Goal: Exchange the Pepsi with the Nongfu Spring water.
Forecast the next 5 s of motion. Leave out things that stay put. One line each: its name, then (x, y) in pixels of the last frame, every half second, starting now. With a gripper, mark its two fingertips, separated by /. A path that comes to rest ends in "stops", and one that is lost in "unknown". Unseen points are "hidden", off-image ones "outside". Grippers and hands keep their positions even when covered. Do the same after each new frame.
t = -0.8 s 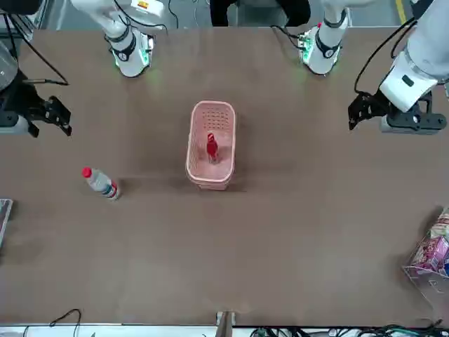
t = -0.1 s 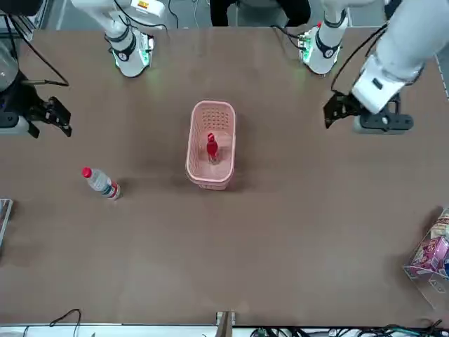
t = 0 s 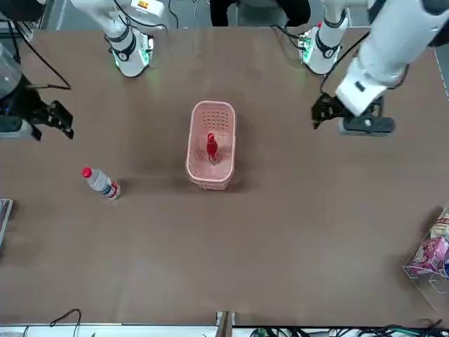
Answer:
red Pepsi bottle: (213, 148) (213, 148) (213, 148) (213, 148) (213, 148) (213, 148) (213, 148) (213, 149) (226, 148) (247, 147) (291, 158)
clear water bottle with red cap: (102, 184) (102, 184) (102, 184) (102, 184) (102, 184) (102, 184) (102, 184) (102, 184) (108, 181) (118, 175) (146, 146)
left gripper: (72, 138)/(39, 140) (87, 157)/(58, 159) (91, 161)/(64, 164) (95, 166)/(69, 168) (100, 171)/(75, 173) (102, 172)/(79, 175) (97, 173)/(82, 174) (96, 174)/(83, 174) (101, 171)/(89, 171) (111, 166)/(98, 166) (141, 133)/(128, 133)
right gripper: (315, 128)/(345, 128) (248, 123)/(275, 124) (232, 128)/(258, 129) (216, 133)/(241, 134) (200, 138)/(224, 138) (201, 140)/(222, 140) (206, 143)/(219, 143) (207, 143)/(218, 143) (220, 140)/(231, 141) (241, 135)/(252, 136) (290, 148)/(301, 151)

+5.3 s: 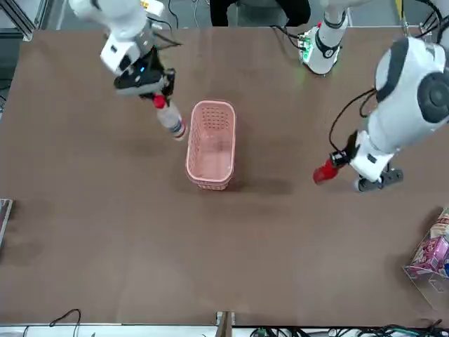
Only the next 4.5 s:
red Pepsi bottle: (328, 171) (330, 180) (331, 186) (329, 183) stops
clear water bottle with red cap: (170, 119) (209, 111) (214, 137) (214, 141) (213, 139) stops
left gripper: (168, 103)/(154, 103) (211, 95)/(199, 96) (218, 128)/(208, 128) (220, 132)/(208, 133) (218, 132)/(197, 134) (181, 142)/(154, 145) (100, 176)/(71, 180) (68, 159)/(36, 162) (60, 135)/(29, 136) (56, 135)/(24, 135)
right gripper: (331, 162)/(340, 166) (328, 173)/(339, 177) (330, 178)/(340, 180) (327, 175)/(338, 178) (329, 174)/(343, 177) (336, 171)/(358, 172) (360, 166)/(389, 163) (369, 141)/(402, 139) (373, 126)/(409, 127) (372, 128)/(407, 129)

